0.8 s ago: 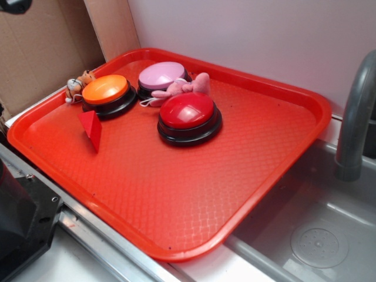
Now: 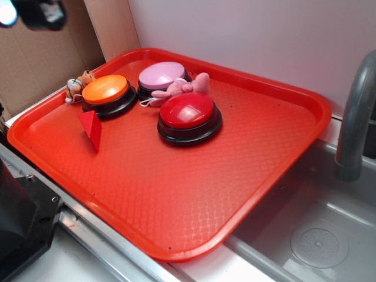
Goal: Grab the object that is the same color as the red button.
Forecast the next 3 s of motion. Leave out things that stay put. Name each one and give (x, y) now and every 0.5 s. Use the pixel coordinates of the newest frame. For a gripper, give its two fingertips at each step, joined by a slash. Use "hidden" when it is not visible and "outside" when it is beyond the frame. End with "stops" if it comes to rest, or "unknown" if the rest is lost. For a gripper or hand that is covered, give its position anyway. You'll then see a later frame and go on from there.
red triangular block: (91, 129) (91, 129) (91, 129) (87, 119) (81, 103) (75, 87) (72, 77)
robot's right gripper: (14, 27)/(53, 29) (42, 67)/(91, 58) (67, 118)/(112, 113) (77, 134)/(118, 129) (84, 131)/(111, 127) (76, 102)/(100, 99) (82, 59)/(106, 62)

